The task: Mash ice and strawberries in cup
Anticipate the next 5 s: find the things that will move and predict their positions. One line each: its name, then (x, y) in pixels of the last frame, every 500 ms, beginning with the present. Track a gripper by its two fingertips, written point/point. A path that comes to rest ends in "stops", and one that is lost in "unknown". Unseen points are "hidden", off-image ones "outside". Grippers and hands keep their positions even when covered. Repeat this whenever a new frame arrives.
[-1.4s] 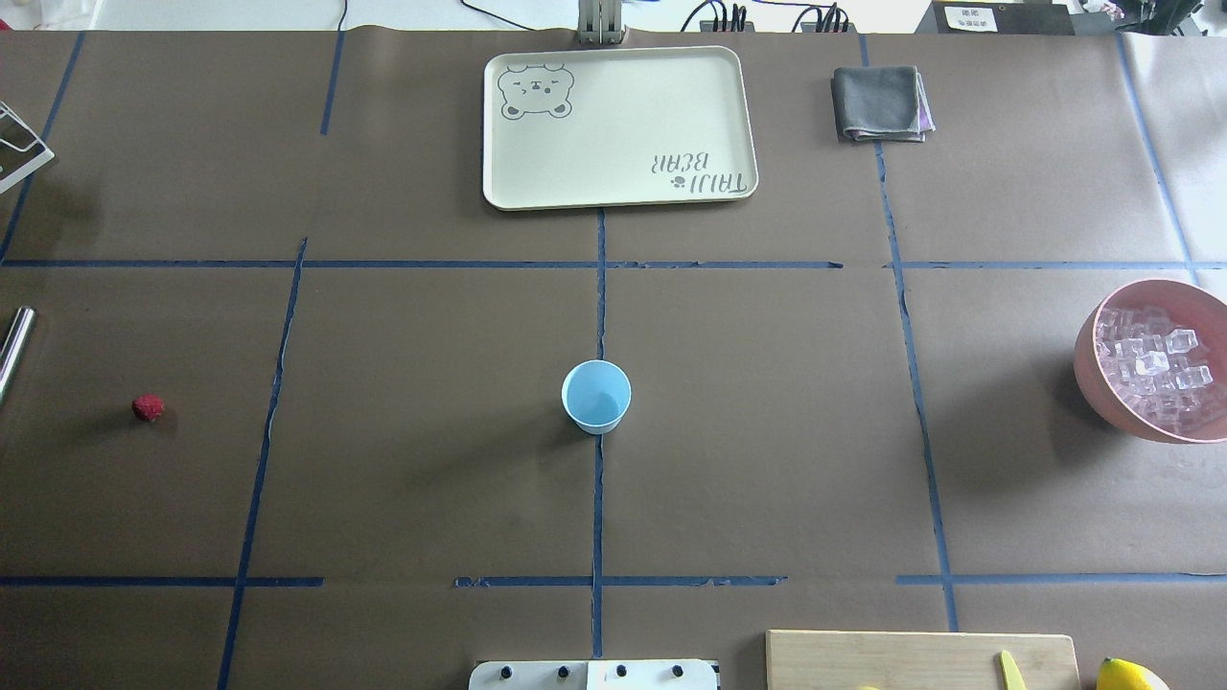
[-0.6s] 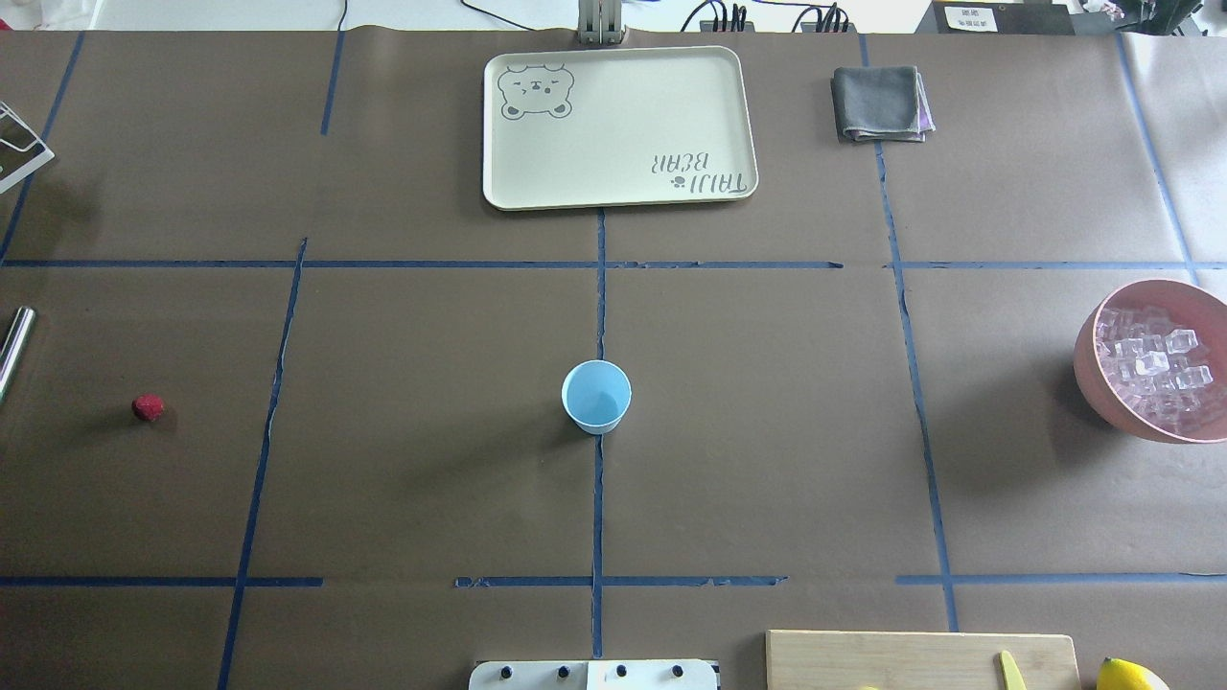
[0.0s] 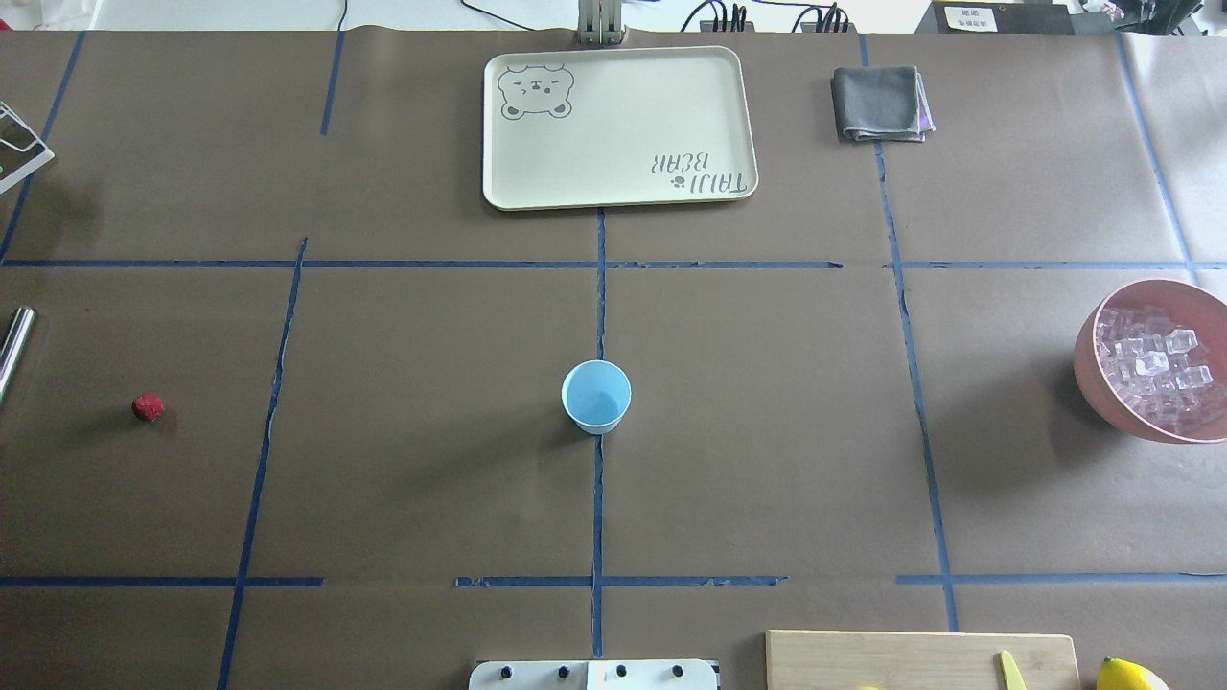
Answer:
clear ice cube: (1150, 362) (1150, 362) (1150, 362) (1150, 362) (1150, 362) (1150, 362) (1150, 362) (1147, 369) (1142, 348) (1126, 311) (1008, 281)
robot's right gripper: outside (1154, 291)/(1218, 283) (1130, 333)/(1185, 322) (1130, 362)/(1178, 350) (1132, 368)/(1174, 357) (1135, 370)/(1173, 360) (1134, 375)/(1170, 365) (1134, 376)/(1164, 368) (1137, 368)/(1153, 364) (1122, 317)/(1141, 313) (980, 263)/(999, 259)

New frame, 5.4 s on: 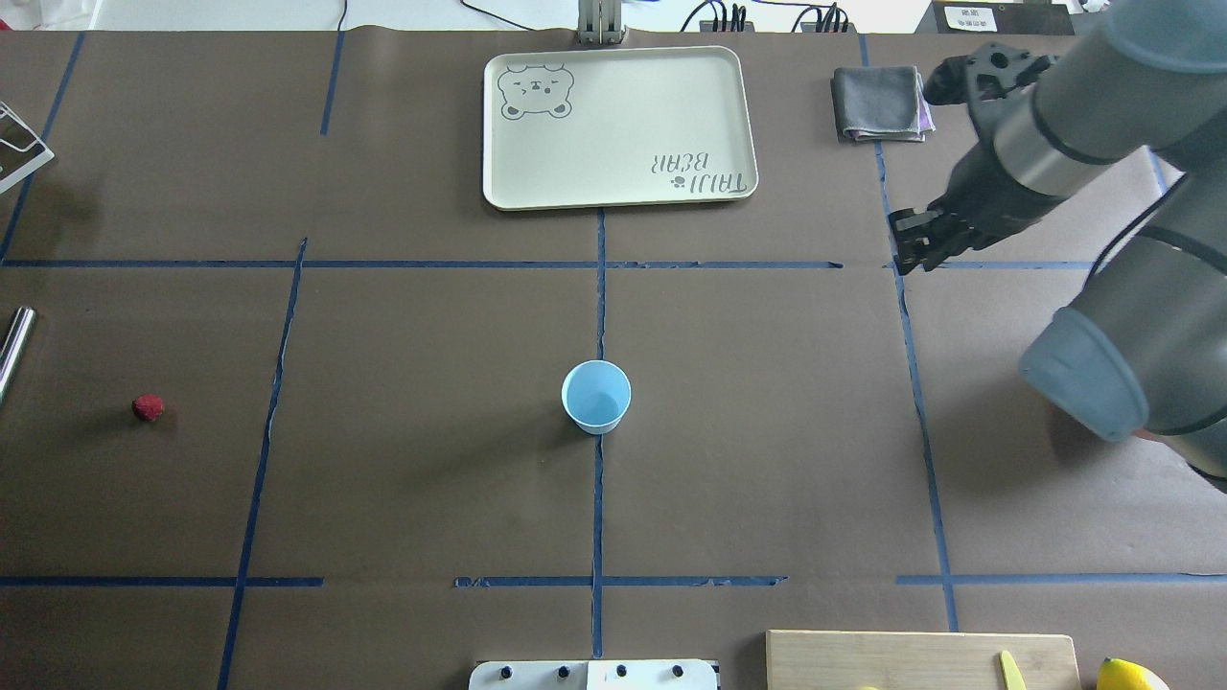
clear ice cube: (911, 264) (661, 315) (592, 364) hidden hidden hidden (596, 408) stops
robot's right gripper: (814, 277)/(834, 275) (634, 318)/(655, 318) (580, 362)/(600, 362) (581, 388)/(601, 387) (559, 388)/(620, 385) (623, 326)/(704, 323) (853, 291)/(932, 269) (1043, 322)/(1115, 294) (1138, 365)/(1205, 335) (1166, 373)/outside (1175, 382)/outside

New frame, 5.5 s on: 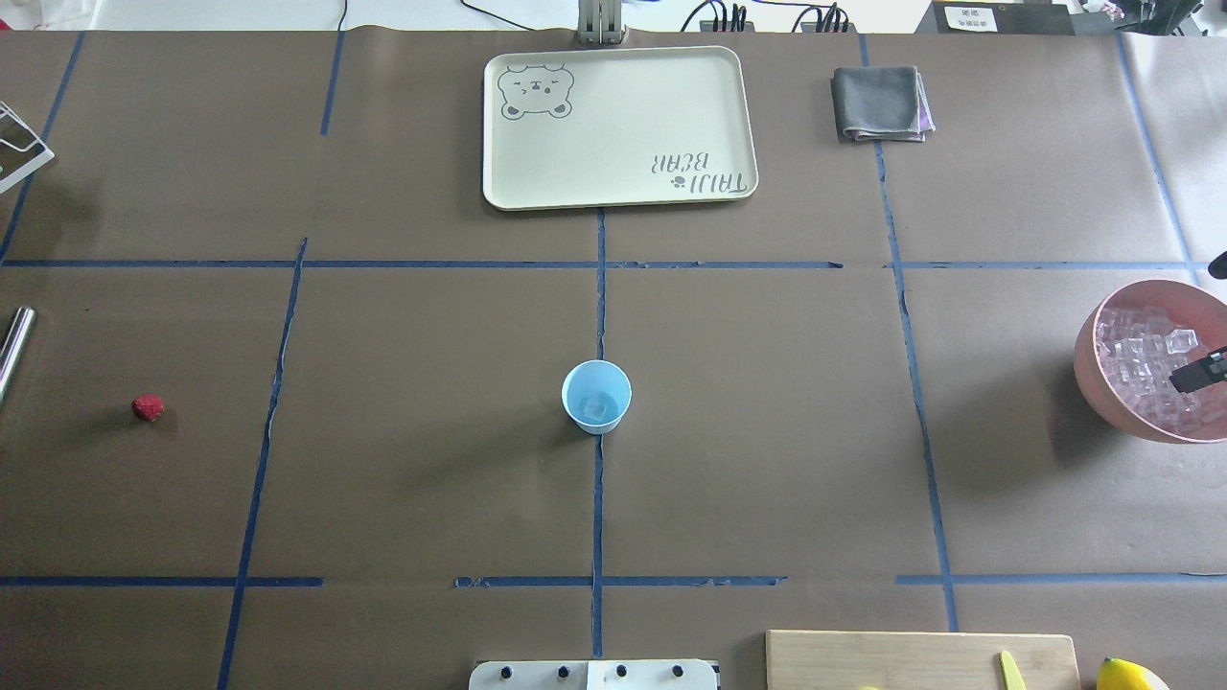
clear ice cube: (1193, 378) (1191, 381) (1190, 385) (1189, 389) (1088, 331) (980, 272) (825, 277) (642, 330) (595, 392) stops
robot's right gripper: (1174, 385)/(1222, 368) (1174, 387)/(1217, 371) (1176, 390)/(1195, 384) (1180, 390)/(1198, 383) (1137, 332)/(1156, 324) (972, 274)/(992, 268) (752, 289)/(774, 287) (610, 338)/(632, 337) (584, 389)/(605, 388) (575, 399)/(617, 397) (565, 370)/(644, 366)

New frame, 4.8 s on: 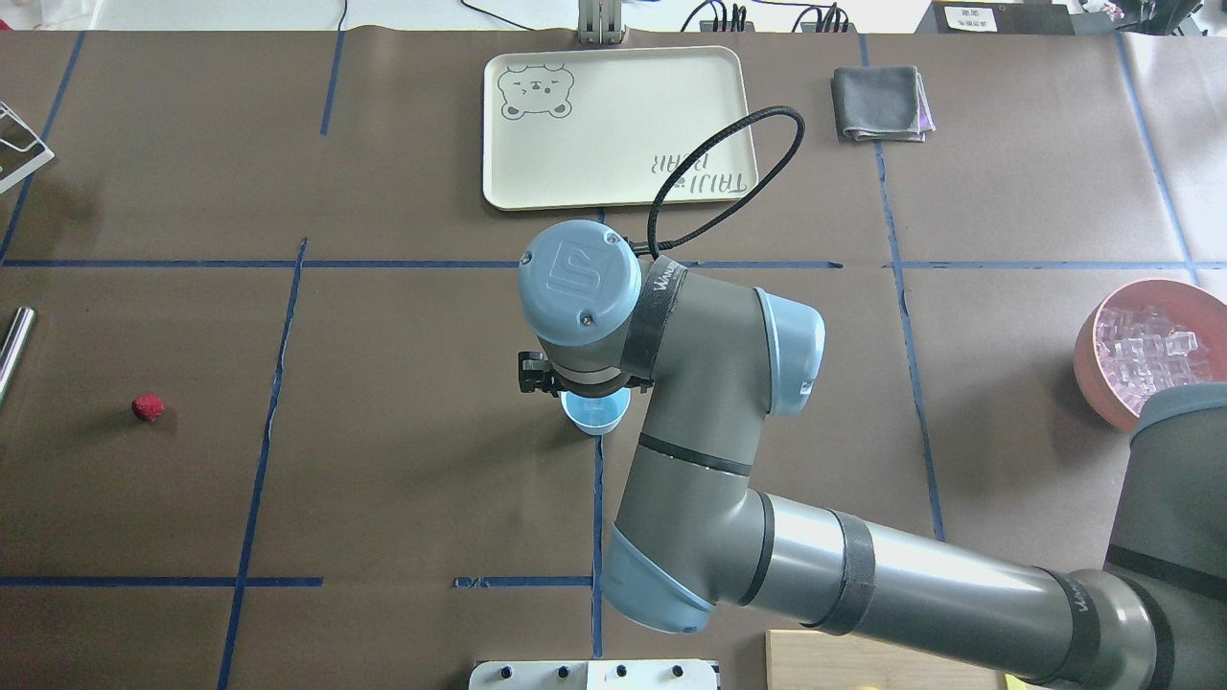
clear ice cube: (1181, 341) (1181, 341) (1181, 341) hidden (1181, 341) (1181, 341) (1181, 341) (1179, 349) (1113, 323) (1032, 289) (978, 266)
robot's right gripper: (560, 389)/(635, 385) (627, 314)/(707, 309) (845, 267)/(921, 245) (1049, 288)/(1120, 257) (1133, 342)/(1200, 311) (1156, 360)/(1222, 333) (1157, 359)/(1214, 340) (1169, 357)/(1199, 347) (1164, 346)/(1181, 340) (1068, 280)/(1086, 275) (839, 293)/(858, 292)

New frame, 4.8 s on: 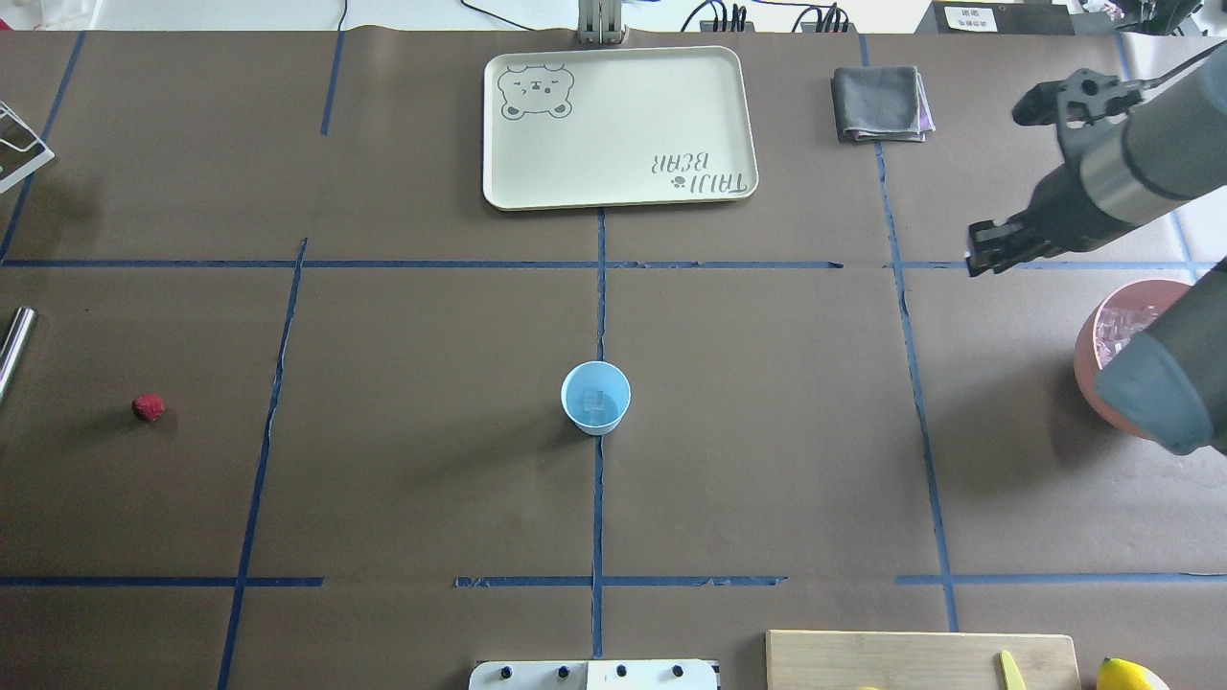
clear ice cube: (978, 266) hidden hidden hidden hidden (608, 404) stops
robot's left gripper: outside outside outside outside outside outside outside outside outside outside outside/(14, 306)
robot's right gripper: (915, 277)/(933, 275) (717, 328)/(737, 327) (613, 371)/(632, 371) (591, 394)/(610, 394) (572, 393)/(623, 393) (576, 355)/(657, 354) (758, 248)/(836, 234) (1042, 214)/(1110, 185) outside outside outside

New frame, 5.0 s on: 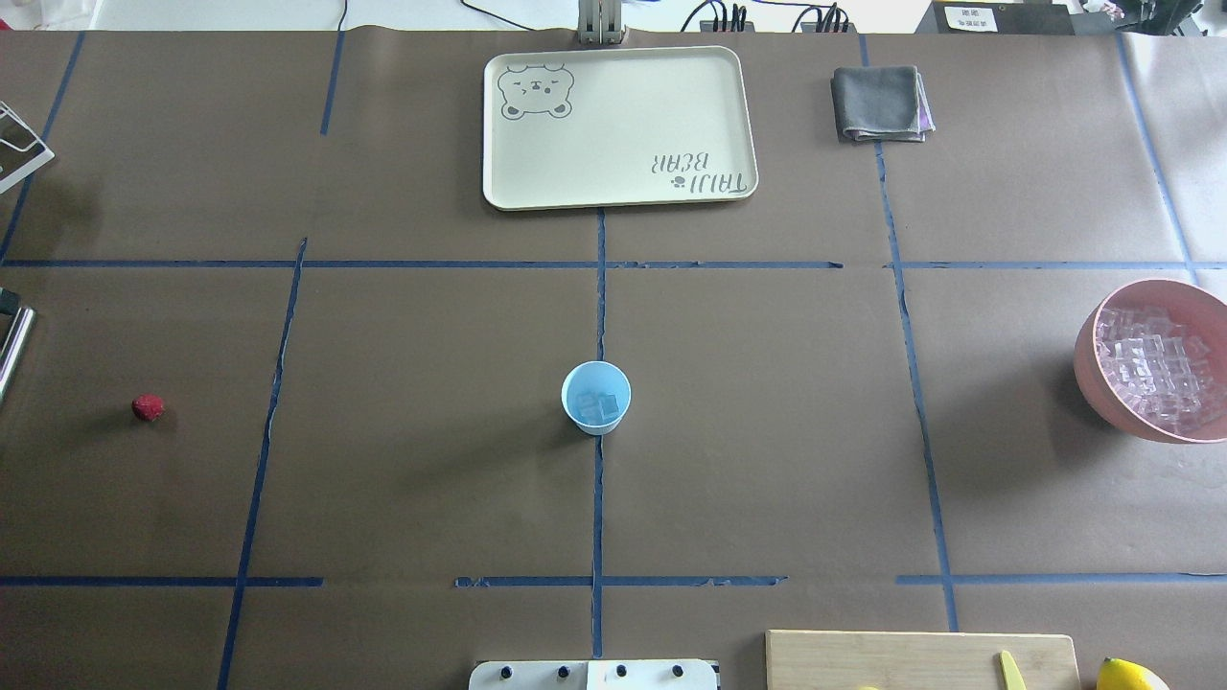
red strawberry: (148, 408) (148, 408) (148, 408) (148, 408) (148, 408) (148, 408) (201, 379) (271, 339) (342, 300) (476, 313) (577, 347)
robot's left gripper: outside/(9, 303) (26, 347)/(100, 351) (82, 389)/(152, 394) (101, 401)/(167, 407) (122, 397)/(176, 402) (136, 400)/(169, 403) (146, 398)/(169, 400) (201, 363)/(225, 365) (328, 298)/(354, 298) (492, 317)/(519, 312) (579, 361)/(606, 356)

